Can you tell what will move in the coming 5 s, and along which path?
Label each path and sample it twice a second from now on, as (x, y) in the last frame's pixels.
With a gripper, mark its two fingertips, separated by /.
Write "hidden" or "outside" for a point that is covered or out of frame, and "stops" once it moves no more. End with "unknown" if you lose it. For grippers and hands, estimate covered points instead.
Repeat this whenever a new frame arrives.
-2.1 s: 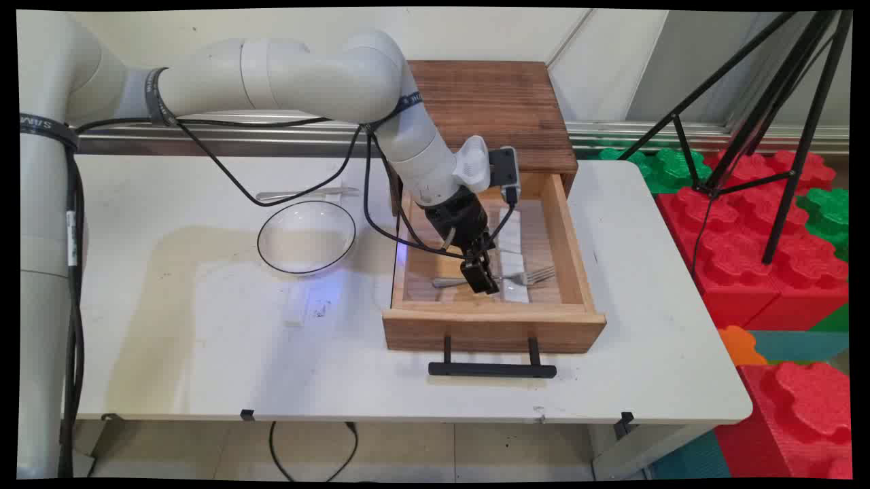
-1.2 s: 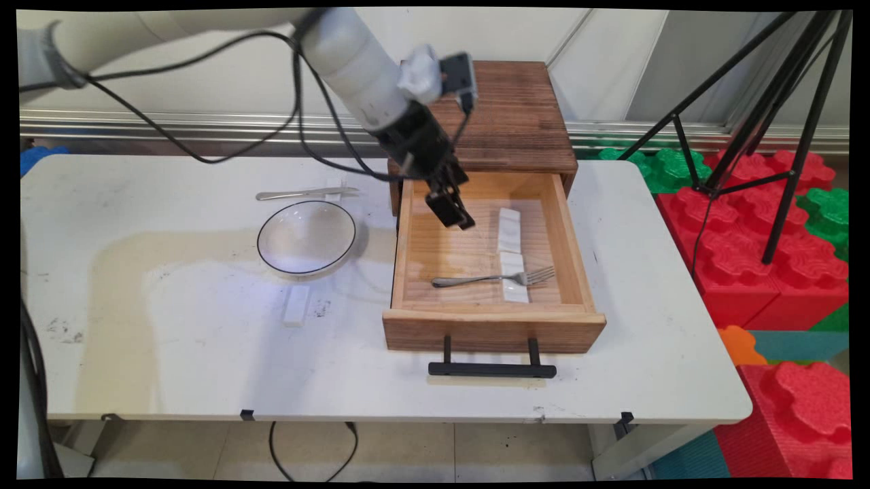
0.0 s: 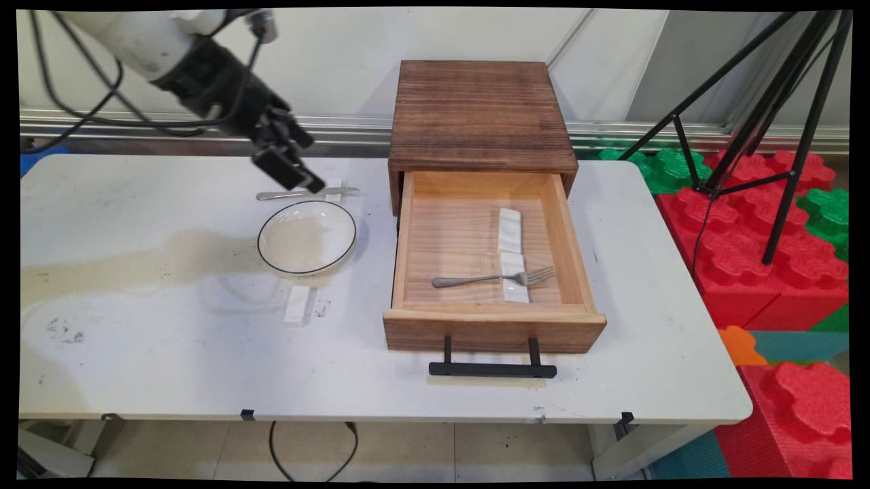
black robot gripper: (318, 190)/(322, 164) (268, 199)/(274, 172) (240, 201)/(246, 174) (231, 197)/(237, 172) (242, 184)/(247, 162) (273, 172)/(277, 153) (286, 179)/(290, 161) (299, 186)/(302, 169) (301, 196)/(304, 180) (305, 200)/(307, 188) (308, 194)/(309, 185)

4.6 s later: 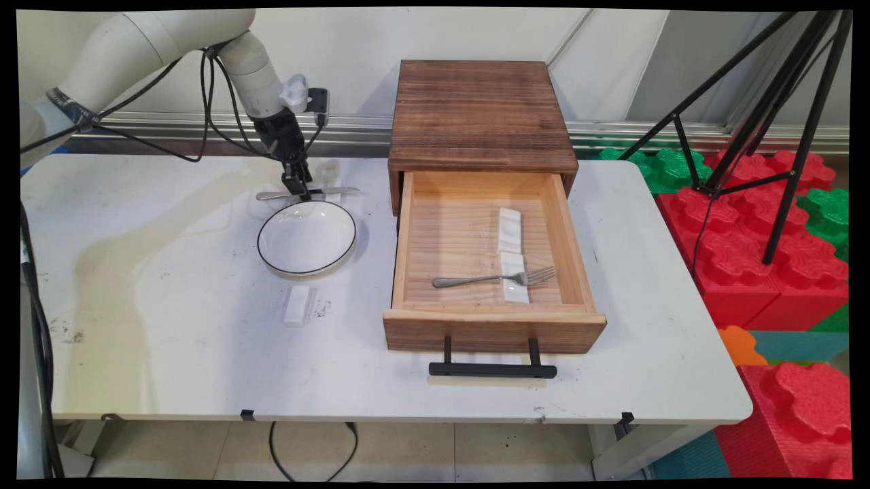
silver table knife: (307, 193) (308, 186) (307, 170) (310, 140) (332, 115) (370, 112) (420, 132) (465, 154) (488, 177) (493, 199) (490, 215)
black robot gripper: (306, 200)/(307, 189) (309, 192)/(310, 184) (308, 176)/(310, 169) (311, 145)/(312, 138) (332, 122)/(333, 115) (369, 120)/(371, 112) (418, 141)/(418, 132) (462, 164)/(462, 154) (485, 186)/(485, 177) (491, 206)/(491, 198) (488, 222)/(488, 213)

